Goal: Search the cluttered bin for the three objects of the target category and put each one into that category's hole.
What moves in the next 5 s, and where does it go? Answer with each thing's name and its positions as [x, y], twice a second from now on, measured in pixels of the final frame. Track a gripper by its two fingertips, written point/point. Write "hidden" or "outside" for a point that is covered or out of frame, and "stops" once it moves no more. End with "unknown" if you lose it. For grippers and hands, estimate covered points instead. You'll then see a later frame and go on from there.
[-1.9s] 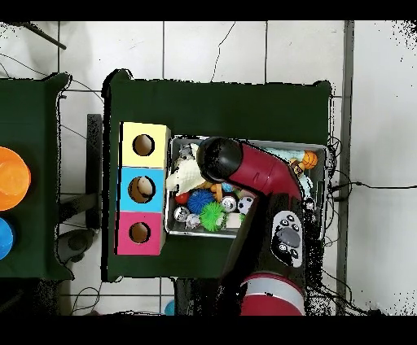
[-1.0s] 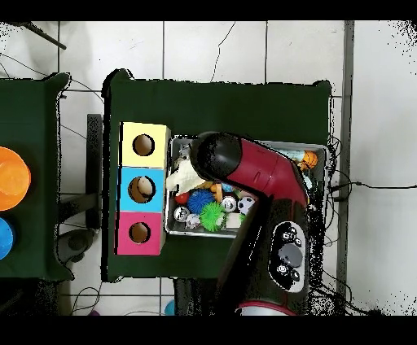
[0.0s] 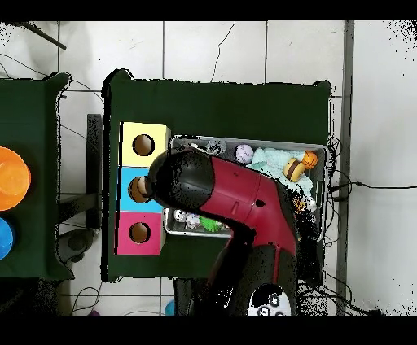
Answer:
yellow plush duck: hidden hidden hidden hidden [187, 197] [188, 208] [186, 221] [178, 230] [176, 229] [170, 224] [158, 225]
gripper: [203, 159]/[203, 159] [202, 167]/[202, 167] [198, 172]/[198, 172] [184, 185]/[184, 185] [186, 198]/[186, 198] [188, 210]/[188, 210] [186, 224]/[186, 224] [177, 232]/[177, 232] [175, 232]/[175, 232] [171, 227]/[171, 227] [156, 227]/[156, 227]

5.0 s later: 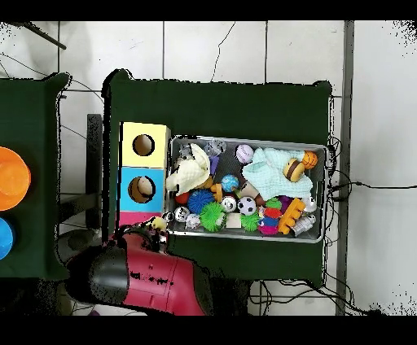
yellow plush duck: [158, 225] [158, 226] [161, 225] [156, 221] [146, 214] [143, 212] [147, 213] [152, 218] [156, 227] [153, 238] [146, 241]
gripper: [156, 227]/[156, 227] [155, 228]/[155, 228] [160, 228]/[160, 228] [155, 223]/[155, 223] [145, 216]/[145, 216] [142, 214]/[142, 214] [145, 213]/[145, 213] [151, 220]/[151, 220] [155, 230]/[155, 230] [152, 240]/[152, 240] [144, 244]/[144, 244]

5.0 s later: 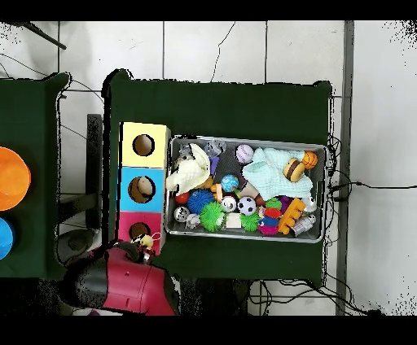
yellow plush duck: [146, 241] [146, 241] [144, 238] [137, 238] [135, 238] [139, 232] [139, 232] [139, 232] [139, 232] [139, 232] hidden
gripper: [144, 244]/[144, 244] [145, 244]/[145, 244] [143, 239]/[143, 239] [134, 242]/[134, 242] [129, 241]/[133, 243] [124, 243]/[137, 247] [128, 241]/[141, 245] [124, 245]/[137, 250] [122, 246]/[135, 251] [133, 230]/[146, 236] [147, 211]/[160, 217]

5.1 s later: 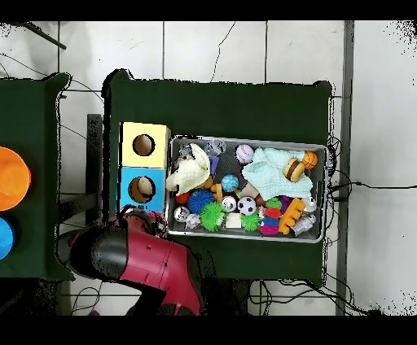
gripper: [147, 210]/[160, 217] [155, 202]/[168, 209] [191, 188]/[204, 195] [214, 182]/[226, 190] [218, 181]/[230, 188] [225, 187]/[236, 193] [231, 203]/[242, 208] [223, 212]/[235, 216] [218, 207]/[229, 211] [208, 212]/[220, 215] [207, 210]/[218, 213]

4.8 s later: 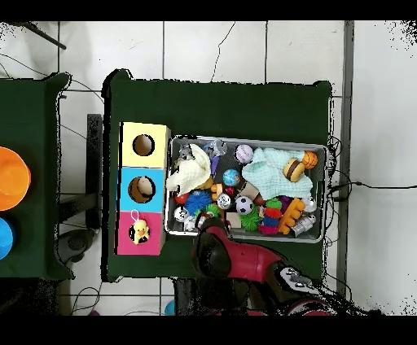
cream cloth: [190, 171] [190, 171] [190, 171] [190, 171] [190, 171] [190, 171] [190, 170] [192, 168] [194, 166] stops
gripper: [207, 211]/[218, 214] [205, 209]/[216, 213] [202, 207]/[213, 211] [202, 206]/[213, 210] [204, 199]/[216, 204] [205, 191]/[216, 195] [200, 182]/[211, 186] [194, 172]/[206, 176] [199, 166]/[210, 171] [205, 166]/[209, 167] [208, 165]/[208, 165]

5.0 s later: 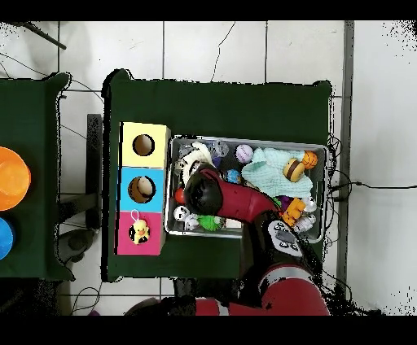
gripper: [208, 165]/[208, 165] [228, 166]/[228, 166] [268, 158]/[276, 162] [266, 148]/[278, 154] [249, 147]/[261, 153] [235, 154]/[248, 159] [221, 156]/[233, 160] [199, 161]/[212, 164] [196, 166]/[208, 170] [192, 168]/[204, 172] [179, 170]/[192, 174]

